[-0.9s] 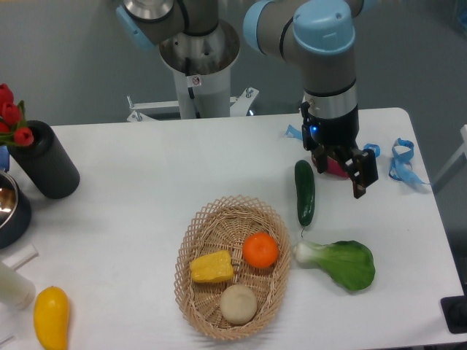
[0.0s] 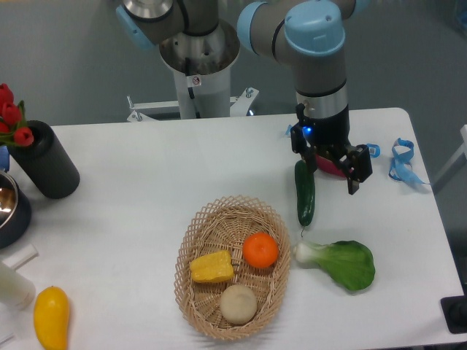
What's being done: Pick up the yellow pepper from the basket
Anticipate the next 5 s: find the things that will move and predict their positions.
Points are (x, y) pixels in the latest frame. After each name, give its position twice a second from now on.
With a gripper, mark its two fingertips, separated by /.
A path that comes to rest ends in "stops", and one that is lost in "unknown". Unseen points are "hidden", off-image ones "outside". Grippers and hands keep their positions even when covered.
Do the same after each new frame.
yellow pepper: (212, 267) (212, 267) (212, 267) (212, 267) (212, 267) (212, 267) (212, 267) (212, 267) (212, 267) (233, 262) (277, 265)
gripper: (352, 190)/(314, 172) (337, 200)/(296, 184) (317, 224)/(282, 203) (249, 270)/(227, 237) (228, 271)/(209, 237) (230, 277)/(211, 243) (227, 279)/(209, 245) (224, 282)/(207, 248) (221, 276)/(211, 258) (240, 266)/(230, 253) (292, 267)/(273, 259)

